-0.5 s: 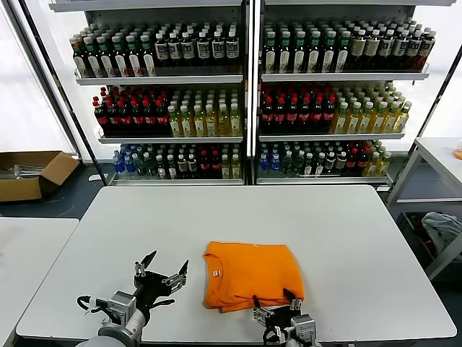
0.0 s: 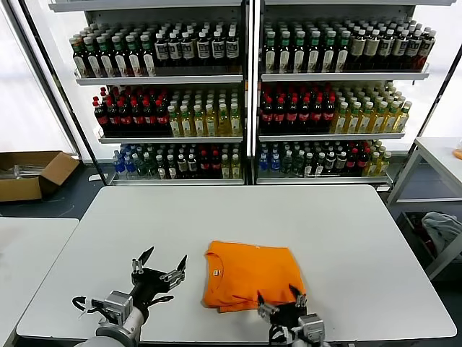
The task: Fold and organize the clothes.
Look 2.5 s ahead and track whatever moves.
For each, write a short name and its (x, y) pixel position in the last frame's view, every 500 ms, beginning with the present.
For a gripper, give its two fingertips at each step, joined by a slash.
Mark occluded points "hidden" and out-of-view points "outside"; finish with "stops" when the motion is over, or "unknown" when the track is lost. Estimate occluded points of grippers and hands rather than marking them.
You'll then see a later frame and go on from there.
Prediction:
robot's left gripper: (155, 248)/(186, 256) (154, 234)/(187, 237) (152, 227)/(185, 228) (145, 230)/(179, 229) stops
robot's right gripper: (287, 290)/(257, 297) (361, 246)/(327, 247) (382, 241)/(347, 238) (385, 233)/(349, 229) stops

